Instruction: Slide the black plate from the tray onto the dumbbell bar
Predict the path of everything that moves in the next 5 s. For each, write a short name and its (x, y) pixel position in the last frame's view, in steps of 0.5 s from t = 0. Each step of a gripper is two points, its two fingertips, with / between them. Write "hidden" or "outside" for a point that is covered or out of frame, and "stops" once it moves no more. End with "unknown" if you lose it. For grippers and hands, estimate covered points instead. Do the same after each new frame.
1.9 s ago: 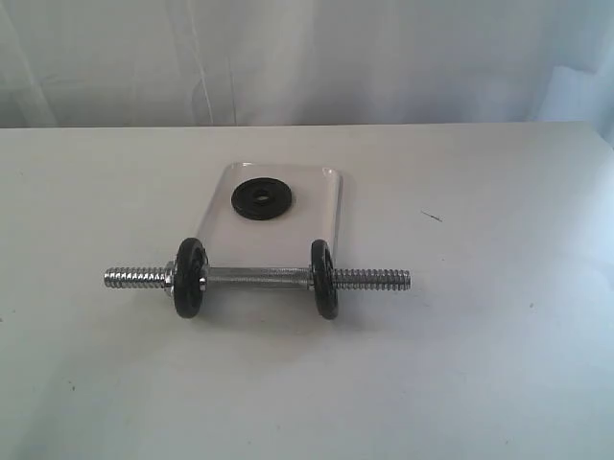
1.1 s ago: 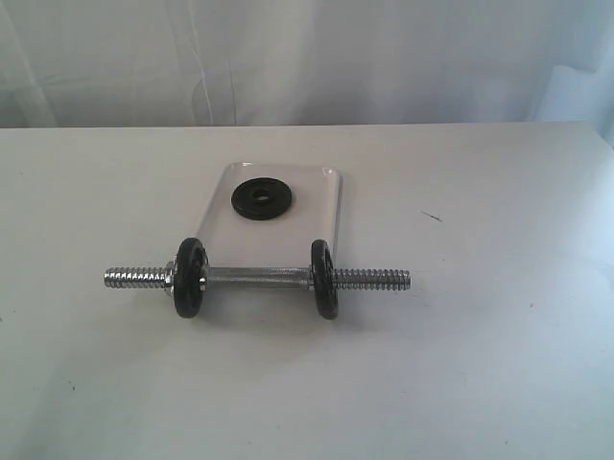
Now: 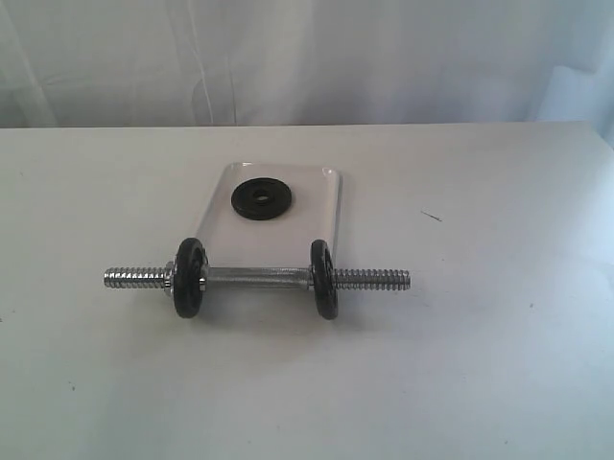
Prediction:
robot's left gripper: outside outside outside/(34, 198) (100, 166)/(136, 161) (208, 193)/(236, 202) (265, 242)/(281, 270) (288, 263)/(299, 298) (309, 291)/(318, 329) (305, 300)/(311, 332) (304, 299)/(312, 331) (299, 297)/(306, 328)

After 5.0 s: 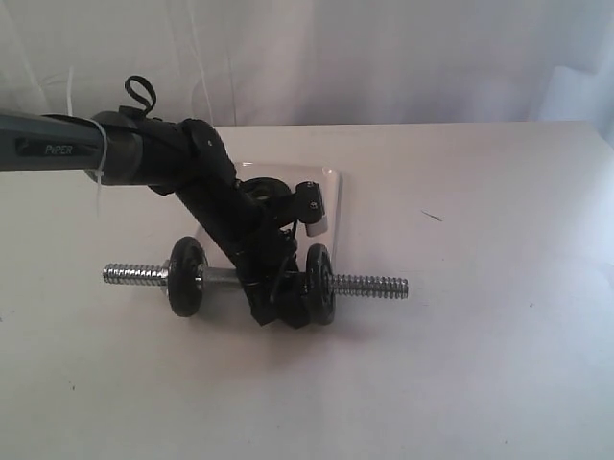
chrome dumbbell bar with plates: (254, 281) (252, 281) (252, 281) (252, 282) (250, 283) (240, 286) (223, 284) (205, 282) (184, 285) (156, 292) (128, 299)
robot's left gripper: (299, 297)/(306, 328) (297, 298)/(302, 330) (307, 298)/(308, 336) (295, 297)/(296, 326) (297, 299)/(298, 322) (290, 296)/(290, 319) (270, 275)/(272, 296) (260, 282)/(263, 302) (245, 290)/(247, 310) (198, 305)/(199, 326) (172, 304)/(173, 325)
robot's right gripper: outside outside outside outside outside outside outside outside outside (560, 125)/(560, 125) (415, 126)/(446, 126)

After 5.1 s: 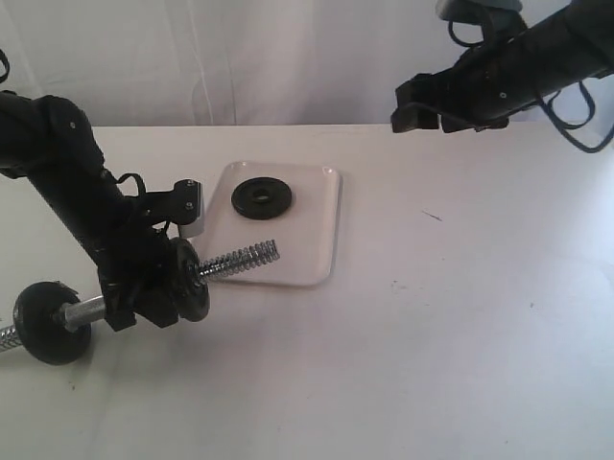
robot's right gripper: (393, 126)/(441, 126) (323, 131)/(375, 129) (263, 147)/(313, 140) (246, 169)/(296, 156) (250, 171)/(301, 158) (251, 178)/(302, 166) (252, 198)/(302, 184) (231, 192)/(279, 179) (233, 192)/(294, 181) (236, 202)/(297, 192) (228, 197)/(290, 191)

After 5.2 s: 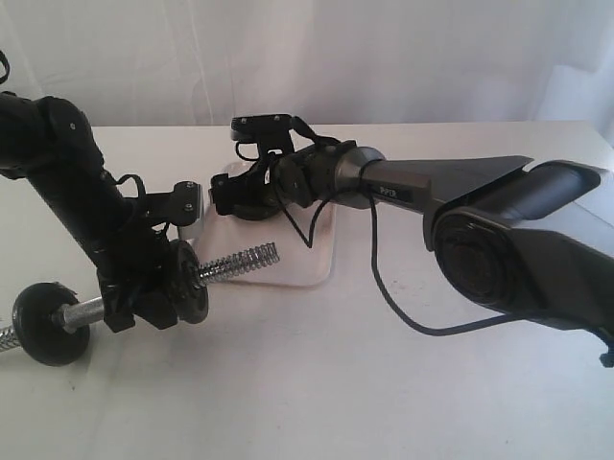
black weight plate: (255, 199) (256, 200) (257, 200) (259, 201) (268, 204) (275, 195) (286, 183) (305, 178) (325, 208) (321, 220) (300, 219)
robot's left gripper: (172, 305)/(172, 326) (172, 305)/(172, 326) (171, 305)/(172, 327) (171, 305)/(172, 327) (171, 305)/(172, 327) (171, 305)/(172, 327) (171, 305)/(172, 327) (171, 305)/(172, 327) (172, 300)/(175, 321) (182, 294)/(187, 313) (182, 293)/(188, 312)
robot's right gripper: (221, 200)/(283, 191) (228, 210)/(284, 192) (230, 211)/(284, 193) (233, 210)/(288, 192) (238, 209)/(295, 194) (236, 197)/(295, 192) (253, 173)/(307, 185) (272, 162)/(315, 189) (296, 175)/(330, 211) (293, 194)/(330, 230) (265, 190)/(305, 225)

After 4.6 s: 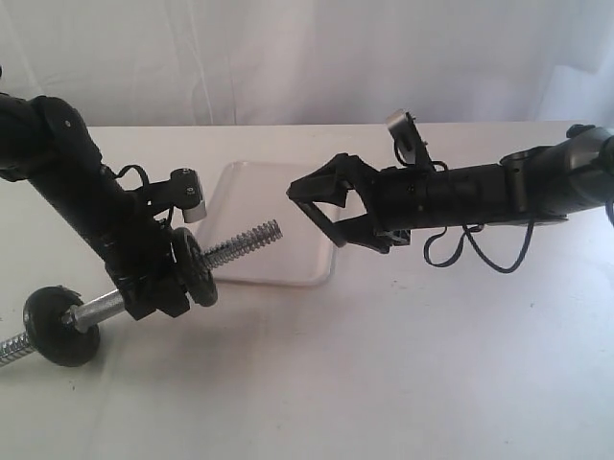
black weight plate: (319, 221) (295, 218) (286, 219) (281, 218) (280, 216) (276, 217) (268, 222) (261, 226) (257, 228) (254, 229) (250, 229)
chrome dumbbell bar with plates: (129, 296) (129, 296) (132, 294) (135, 292) (139, 289) (142, 288) stops
robot's left gripper: (182, 293)/(188, 312) (183, 292)/(188, 311) (185, 291)/(192, 309) (187, 287)/(194, 305) (194, 281)/(203, 298) stops
robot's right gripper: (292, 192)/(328, 230) (264, 191)/(305, 226) (252, 192)/(293, 228) (249, 191)/(289, 229) (251, 188)/(291, 229) (243, 187)/(286, 228) (241, 185)/(281, 235) (231, 191)/(270, 245) (222, 196)/(262, 251) stops

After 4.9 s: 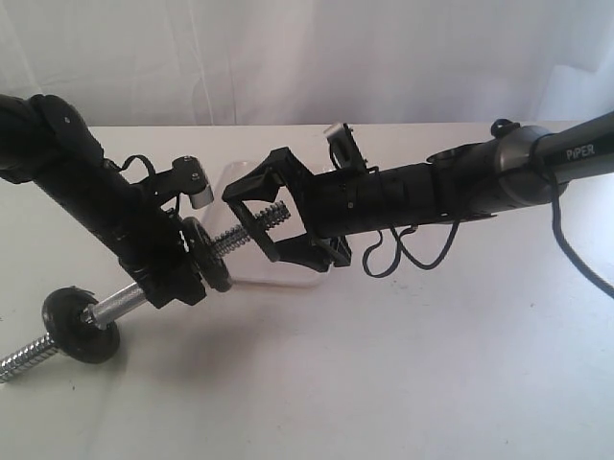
black weight plate: (252, 230) (244, 225) (241, 222) (237, 232) (228, 246) (225, 255) (225, 261) (231, 272) (240, 284) (250, 284) (257, 278)
chrome dumbbell bar with plates: (145, 289) (144, 286) (144, 284) (146, 285) (148, 287) (147, 290) (147, 293) (152, 298) (158, 303) (167, 302) (172, 296)
robot's left gripper: (195, 281)/(204, 298) (195, 280)/(204, 297) (195, 273)/(205, 289) (196, 271)/(206, 287) (198, 277)/(208, 293) (199, 281)/(207, 298) (199, 286)/(206, 304) (203, 288)/(209, 307) (214, 302)/(219, 322) (215, 302)/(220, 321) (226, 277)/(237, 304)
robot's right gripper: (223, 198)/(264, 251) (222, 197)/(264, 252) (218, 194)/(261, 252) (221, 195)/(263, 252) (242, 196)/(283, 251) (289, 202)/(328, 253) (346, 233)/(348, 235) (381, 257)/(381, 257) (382, 257)/(382, 257) stops

